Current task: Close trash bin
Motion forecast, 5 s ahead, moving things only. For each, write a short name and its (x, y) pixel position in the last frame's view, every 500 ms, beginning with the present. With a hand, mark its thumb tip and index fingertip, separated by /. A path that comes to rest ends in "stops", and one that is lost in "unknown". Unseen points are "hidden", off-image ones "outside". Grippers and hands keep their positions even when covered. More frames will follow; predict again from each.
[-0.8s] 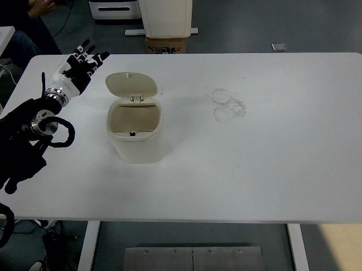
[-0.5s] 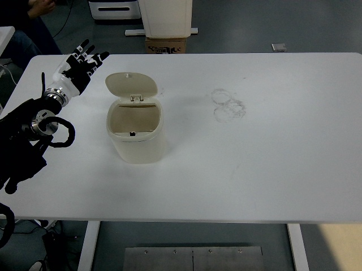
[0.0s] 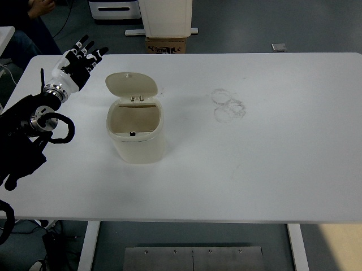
cream trash bin lid: (131, 85) (131, 85) (131, 85) (131, 85) (131, 85) (131, 85) (131, 89) (132, 95) (133, 106) (133, 113) (134, 115)
black and white robot hand: (107, 49)/(102, 58) (113, 37)/(110, 48) (136, 32)/(130, 41) (139, 44)/(131, 35) (138, 65)/(132, 44) (134, 88)/(131, 67) (123, 107)/(124, 79) (121, 117)/(123, 91) (124, 133)/(128, 107) (126, 146)/(132, 119) (125, 142)/(131, 114)

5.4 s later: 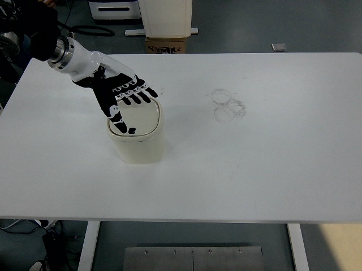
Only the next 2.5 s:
black and white robot hand: (125, 132)/(130, 104) (152, 57)/(145, 37) (124, 46)/(114, 39) (105, 43)/(95, 50) (98, 53)/(95, 62) (100, 54)/(97, 63)

